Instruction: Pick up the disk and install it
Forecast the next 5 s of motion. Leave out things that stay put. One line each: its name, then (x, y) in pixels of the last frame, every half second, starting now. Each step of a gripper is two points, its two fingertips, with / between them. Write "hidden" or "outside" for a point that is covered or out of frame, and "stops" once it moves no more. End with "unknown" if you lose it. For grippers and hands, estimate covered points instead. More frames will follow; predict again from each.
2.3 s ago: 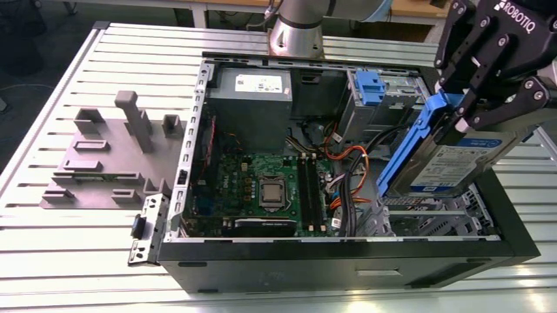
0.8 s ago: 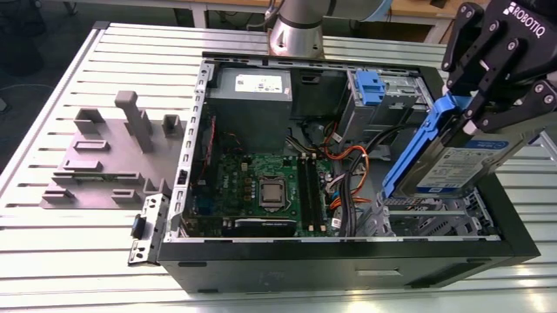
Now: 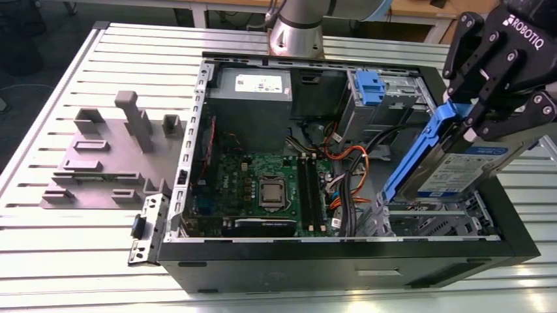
hard disk in blue caddy: (454, 158) (453, 162) (452, 165) (451, 168) (450, 170) (424, 199) (409, 217) stops
gripper: (442, 127)/(452, 146) (442, 131)/(453, 151) (442, 135)/(452, 155) (440, 139)/(450, 159) (439, 139)/(449, 159) (439, 139)/(450, 159) (436, 140)/(448, 165) (432, 145)/(444, 170) (430, 155)/(437, 170) (429, 166)/(430, 168) (428, 170)/(428, 171)

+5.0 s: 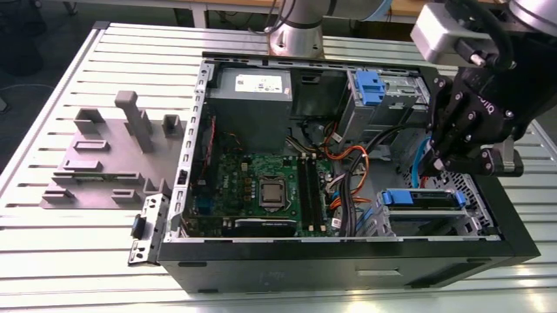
gripper: (428, 170)/(428, 171) (427, 173)/(427, 174) (423, 177)/(423, 178) (420, 181)/(420, 182) (419, 183)/(419, 183) (418, 184)/(418, 184) (418, 184)/(418, 184) (421, 184)/(421, 184) (429, 184)/(430, 184) (432, 182)/(433, 182) (445, 181)/(445, 182)

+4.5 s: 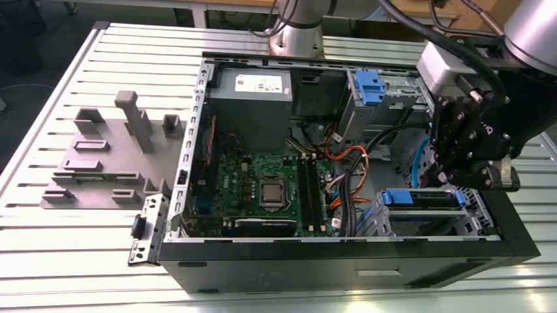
gripper: (432, 182)/(433, 182) (445, 181)/(445, 182) (457, 181)/(457, 181) (464, 180)/(465, 180) (462, 172)/(462, 173) (463, 169)/(463, 170) (467, 169)/(467, 169) (465, 165)/(469, 173) (467, 163)/(472, 172) (465, 160)/(472, 173) (463, 160)/(470, 173)

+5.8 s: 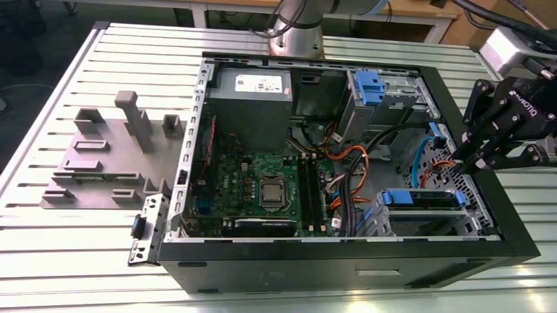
gripper: (460, 157)/(467, 170) (460, 158)/(467, 171) (460, 158)/(467, 171) (461, 160)/(467, 172) (461, 162)/(466, 170) (461, 163)/(465, 170) (462, 165)/(464, 169) (461, 164)/(463, 168) (459, 164)/(461, 168) (456, 164)/(458, 168) (454, 165)/(456, 169)

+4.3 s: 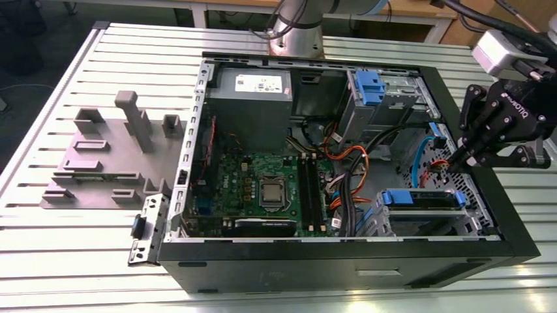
gripper: (457, 164)/(459, 168) (454, 165)/(456, 169) (454, 168)/(456, 172) (449, 172)/(451, 176) (444, 176)/(446, 180) (443, 182)/(445, 186) stops

